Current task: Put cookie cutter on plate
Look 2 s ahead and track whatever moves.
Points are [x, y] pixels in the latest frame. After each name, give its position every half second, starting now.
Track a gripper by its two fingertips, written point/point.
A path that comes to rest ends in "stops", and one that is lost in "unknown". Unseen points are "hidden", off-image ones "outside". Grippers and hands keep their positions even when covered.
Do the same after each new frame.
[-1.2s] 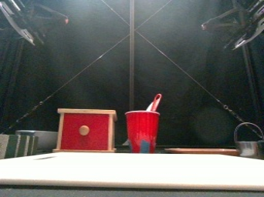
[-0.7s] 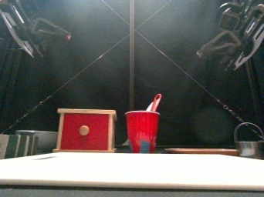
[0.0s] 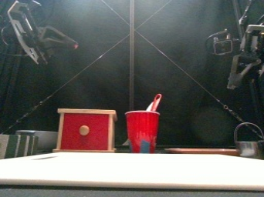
metal cookie cutter with handle: [250, 143] [250, 143] [250, 143] [229, 130] [210, 128]
left gripper: [76, 46]/[69, 53] [75, 50]/[68, 56] [73, 54]/[66, 59] [73, 55]/[66, 61] [72, 57]/[66, 62]
right gripper: [230, 88]/[230, 89] [239, 108]/[238, 108] [247, 129]/[245, 128] [228, 121]/[228, 120] [210, 119]/[210, 118]

